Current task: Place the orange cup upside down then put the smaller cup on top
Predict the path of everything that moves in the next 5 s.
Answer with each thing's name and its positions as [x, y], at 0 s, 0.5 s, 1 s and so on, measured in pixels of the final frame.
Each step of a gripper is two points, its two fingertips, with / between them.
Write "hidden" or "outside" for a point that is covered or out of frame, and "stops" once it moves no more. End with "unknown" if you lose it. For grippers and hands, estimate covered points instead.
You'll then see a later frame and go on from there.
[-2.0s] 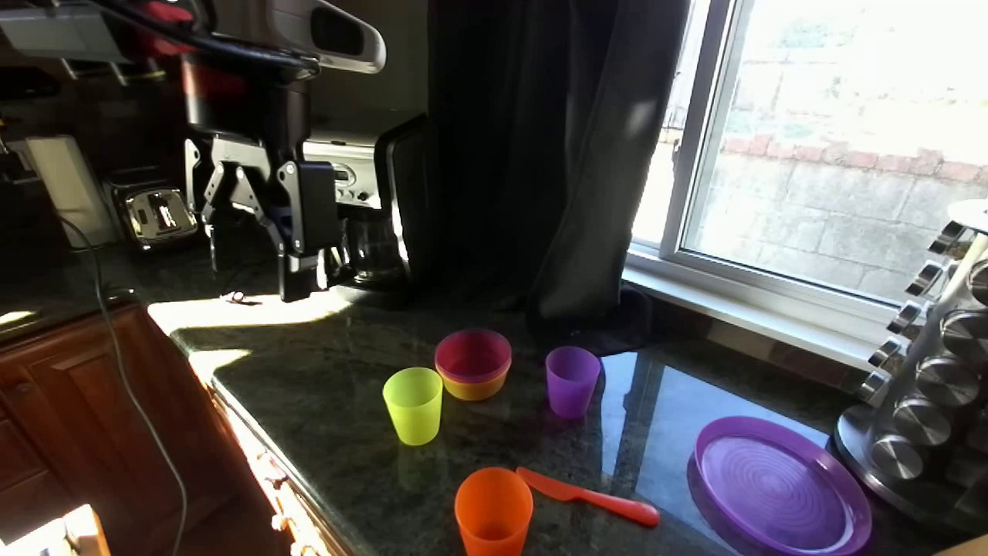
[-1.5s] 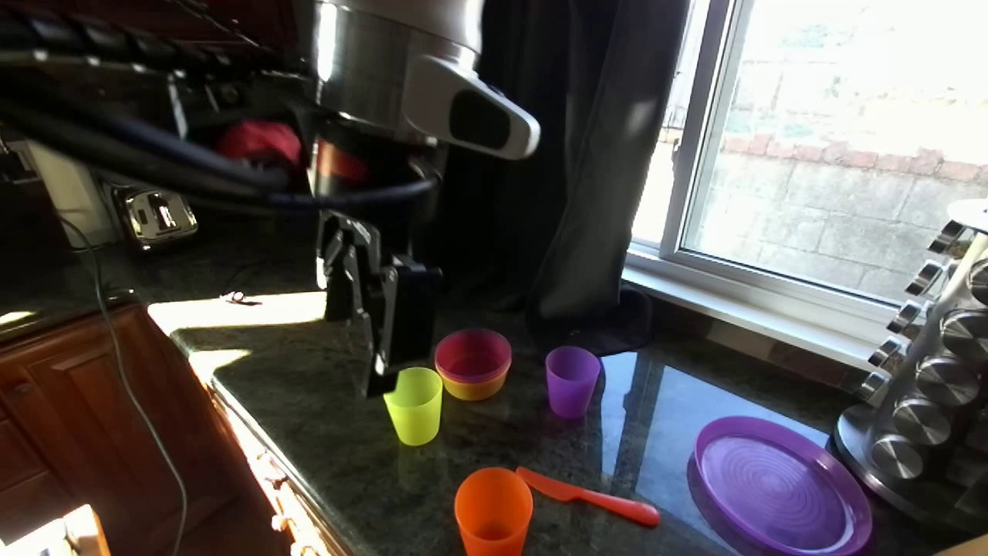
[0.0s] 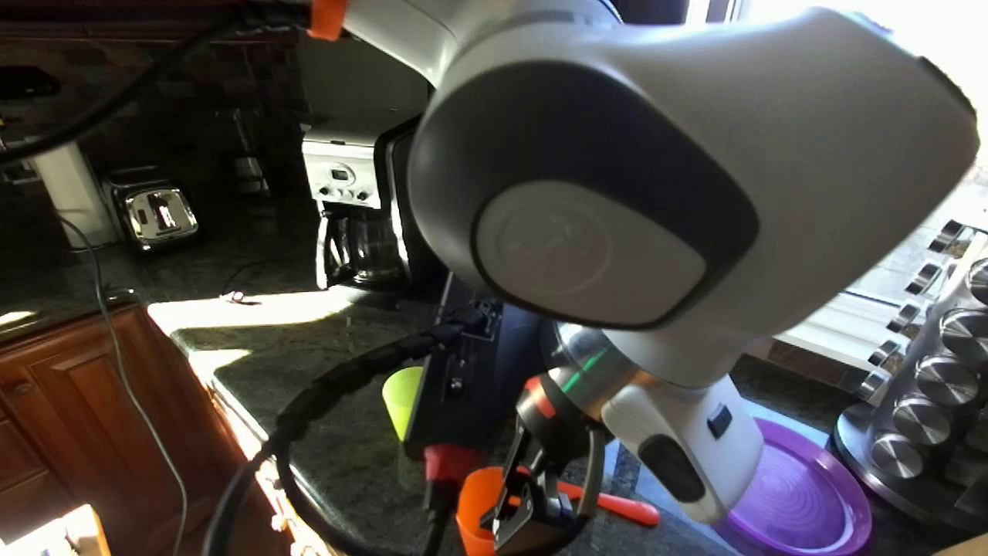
orange plastic cup: [494, 516] [494, 516] [494, 516] [494, 516] [494, 516] [494, 516] [492, 515] [485, 512] [510, 505] [532, 499] [536, 508]
gripper: [491, 526]/[501, 423] outside/[533, 474] outside/[554, 477] outside/[550, 486] outside/[531, 516] outside/[520, 516] outside/[511, 519] outside/[495, 517] outside/[527, 512] [552, 545]/[569, 491] outside/[569, 512]

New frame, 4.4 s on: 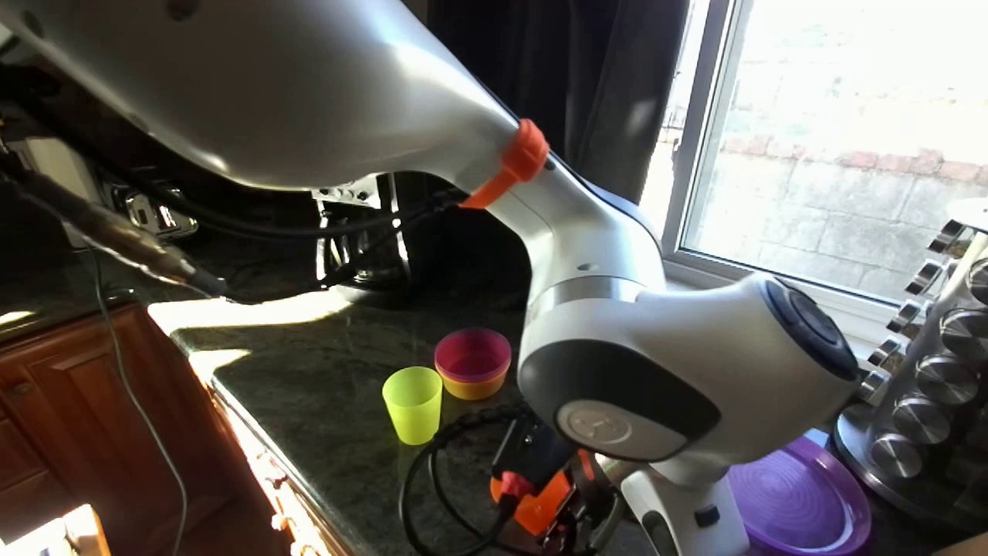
orange plastic cup: [531, 497] [537, 506] [528, 517] [504, 522] [494, 524] [490, 531] [497, 526] [503, 514] [512, 501] [517, 493] [514, 489]
gripper: [543, 546]/[560, 492] outside/[574, 506] outside/[567, 539] outside/[568, 529] outside/[546, 525] outside/[536, 525] outside/[537, 510] outside/[536, 496] [489, 539]/[548, 490] [490, 527]/[552, 485] [496, 521]/[539, 491]

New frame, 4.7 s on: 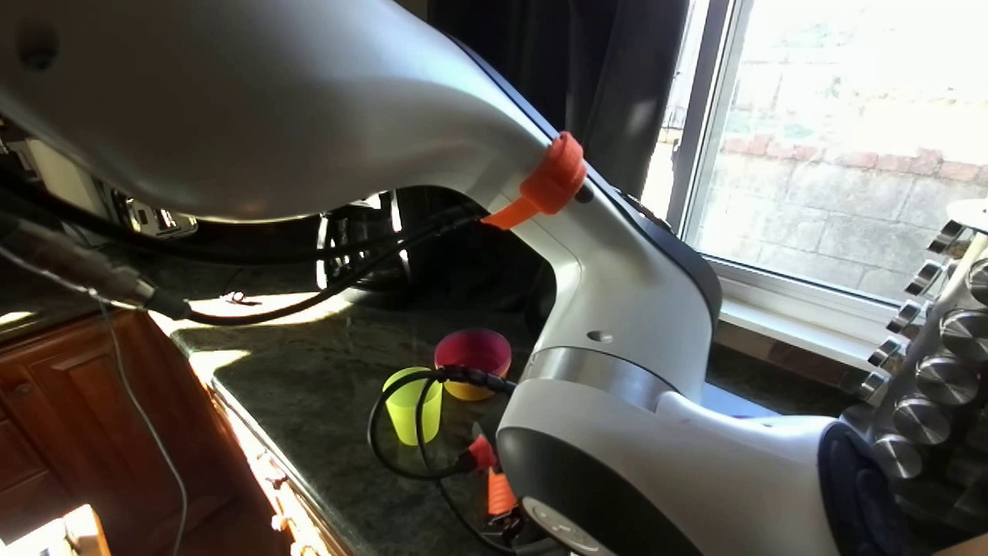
orange plastic cup: [517, 493] [511, 486] [508, 485] [504, 481] [499, 473] [499, 470] [509, 477] [510, 498] [522, 514] [544, 526] [554, 535]
gripper: [489, 528]/[550, 485] [500, 519]/[539, 493] [498, 526]/[546, 492] [490, 528]/[551, 484] [486, 515]/[542, 474] [493, 508]/[533, 479] [516, 532]/[551, 492] [522, 544]/[550, 492] [530, 549]/[554, 491] outside/[583, 504] outside/[588, 516]

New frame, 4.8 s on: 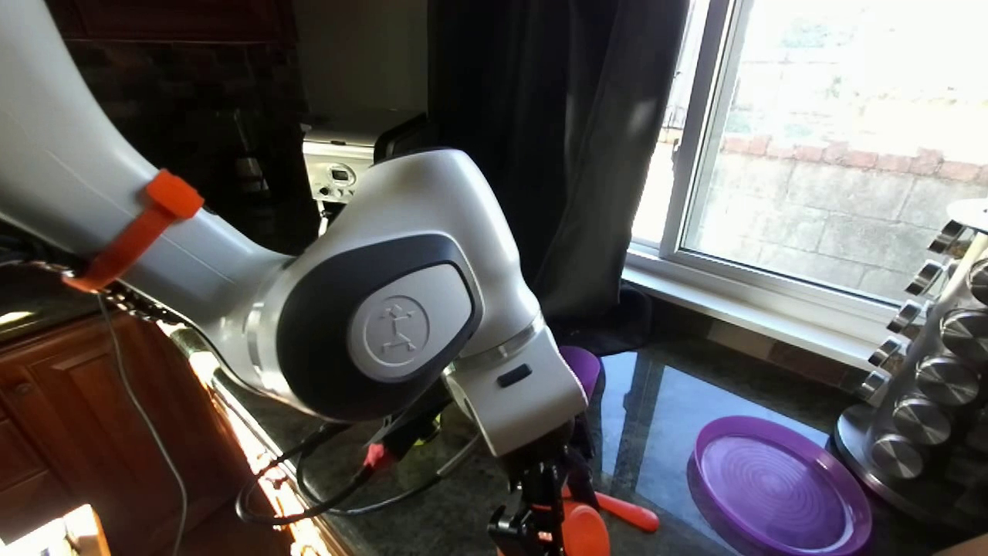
orange plastic cup: [554, 533] [554, 539] [554, 545] [521, 545] [511, 542] stops
gripper: outside/[588, 512] outside/[589, 519] outside/[589, 528] outside/[578, 506] [544, 546]/[566, 468] [546, 479]/[551, 406] [589, 476]/[585, 402] [574, 494]/[581, 426] [582, 509]/[593, 442] [580, 533]/[595, 465] [582, 529]/[596, 470]

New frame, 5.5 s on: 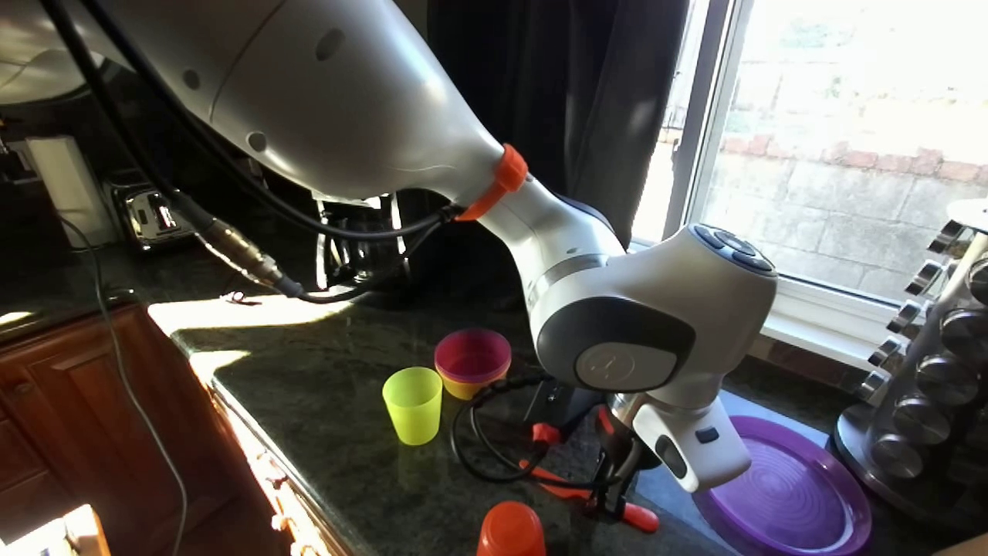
orange plastic knife: [588, 496] [593, 502] [593, 502] [593, 503] [593, 504] [601, 480] [579, 453] [549, 449] [531, 469] [515, 492] [520, 501]
gripper: [591, 518]/[596, 490] [596, 511]/[598, 499] [595, 516]/[600, 491] [596, 516]/[600, 494] [595, 513]/[598, 501] [606, 497]/[608, 484] [597, 461]/[600, 448] [552, 463]/[557, 450] [542, 483]/[547, 469] [518, 507]/[525, 492] [523, 515]/[531, 500]

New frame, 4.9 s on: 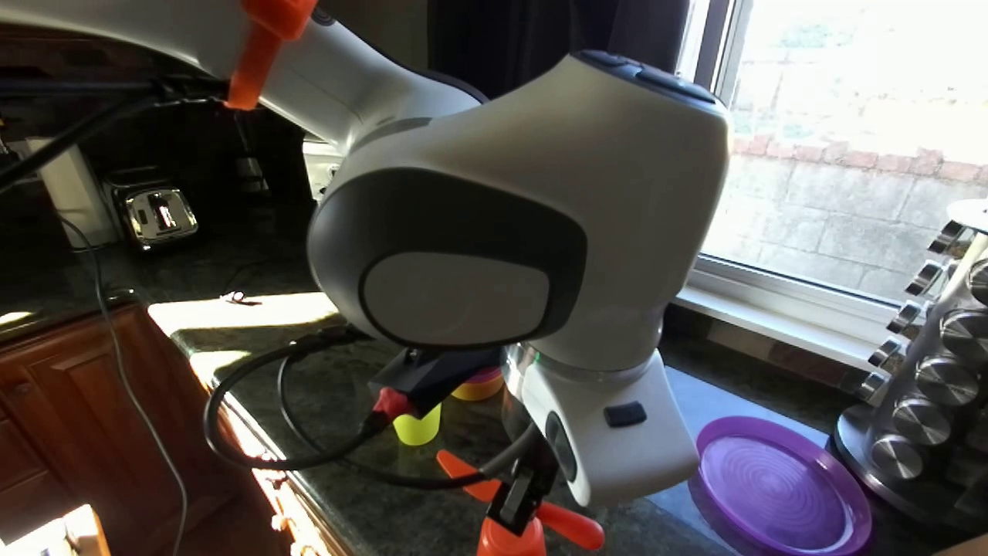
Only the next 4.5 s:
orange plastic knife: [520, 500] [520, 507] [517, 516] [516, 521] stops
gripper: [523, 515]/[530, 499] [522, 522]/[530, 507] [518, 530]/[526, 515] [516, 537]/[524, 522] [519, 539]/[527, 525] [520, 541]/[528, 526] [517, 554]/[540, 512] outside/[553, 483] outside/[495, 461] [470, 532]/[462, 431]

